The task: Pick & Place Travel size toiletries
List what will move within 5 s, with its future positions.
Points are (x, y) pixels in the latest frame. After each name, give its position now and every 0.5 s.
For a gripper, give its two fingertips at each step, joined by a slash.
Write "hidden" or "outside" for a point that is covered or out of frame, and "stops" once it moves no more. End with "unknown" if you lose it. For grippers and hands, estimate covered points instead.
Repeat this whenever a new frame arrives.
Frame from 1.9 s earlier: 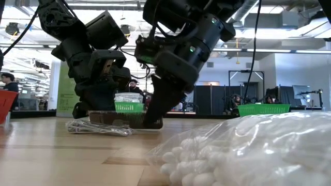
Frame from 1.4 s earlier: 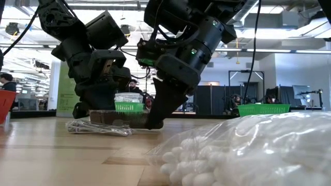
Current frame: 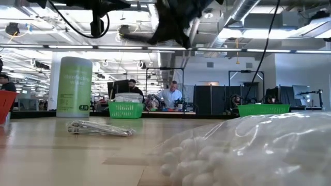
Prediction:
robot's left gripper: (131, 6)/(131, 6) outside outside outside outside outside outside outside outside outside outside
robot's right gripper: (151, 46)/(151, 47) outside outside outside outside outside outside outside outside outside outside

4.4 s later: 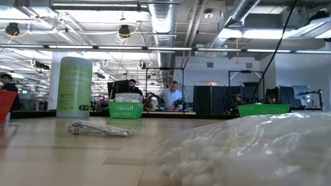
small clear plastic packet: (100, 128) (100, 128) (100, 128) (100, 128) (100, 128) (100, 128) (100, 127) (103, 118) (118, 79) (133, 39) hidden
robot's left gripper: outside outside outside outside (97, 16)/(100, 2) (114, 57)/(117, 46) (98, 119)/(95, 116) (95, 133)/(89, 135) (99, 133)/(99, 133) (151, 45)/(152, 44) outside
robot's right gripper: outside outside outside outside outside outside outside outside outside/(235, 1) outside outside

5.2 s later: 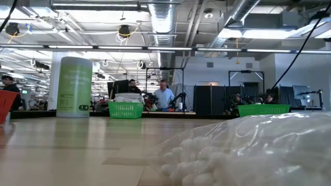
small clear plastic packet: hidden hidden hidden hidden hidden (228, 35) (238, 71) hidden hidden hidden hidden
robot's right gripper: outside outside outside outside outside (220, 23)/(220, 23) (234, 69)/(234, 69) (244, 101)/(244, 101) (256, 110)/(257, 110) (248, 97)/(257, 99) (243, 44)/(247, 57)

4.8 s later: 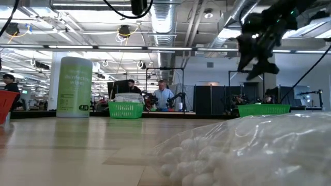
vanity pack bag of cotton swabs: (248, 152) (248, 152) (248, 152) (248, 152) (248, 152) (250, 151) (253, 150) stops
robot's left gripper: outside outside outside outside (242, 14)/(242, 14) (180, 138)/(180, 138) (160, 155)/(160, 155) (149, 165)/(149, 165) (158, 161)/(158, 161) (166, 157)/(166, 157) (165, 157)/(165, 157)
robot's right gripper: (237, 74)/(245, 82) (279, 23)/(279, 25) outside outside outside outside outside outside outside (289, 96)/(299, 122) outside

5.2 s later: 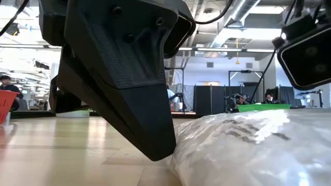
vanity pack bag of cotton swabs: (254, 148) (254, 148) (253, 147) (253, 142) (260, 132) (275, 114) (283, 71) (237, 59) (203, 25) (186, 7) (182, 3)
robot's left gripper: (165, 156)/(165, 156) (179, 146)/(179, 146) (190, 128)/(190, 128) (197, 118)/(197, 118) (200, 113)/(201, 113) (224, 41)/(224, 41) outside (181, 23)/(181, 23) (159, 26)/(161, 9) (167, 6)/outside outside
robot's right gripper: outside outside (309, 179)/outside (292, 181)/outside (304, 164)/(304, 164) (299, 65)/(299, 65) (292, 23)/(292, 23) (231, 29)/(231, 29) outside outside outside

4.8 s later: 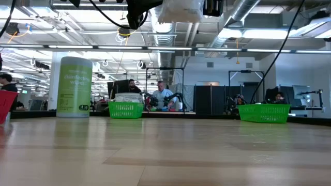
vanity pack bag of cotton swabs: (182, 3) hidden hidden (159, 11) (152, 19) (151, 11) (149, 3) (151, 2) (152, 2) (160, 7) (170, 15)
robot's left gripper: outside outside outside (167, 2)/(167, 2) (157, 14)/(157, 14) outside outside outside outside outside (148, 13)/(146, 0)
robot's right gripper: outside outside outside outside outside/(170, 4) outside outside/(158, 4) outside/(158, 11) outside/(158, 6) (161, 3)/(161, 3) outside

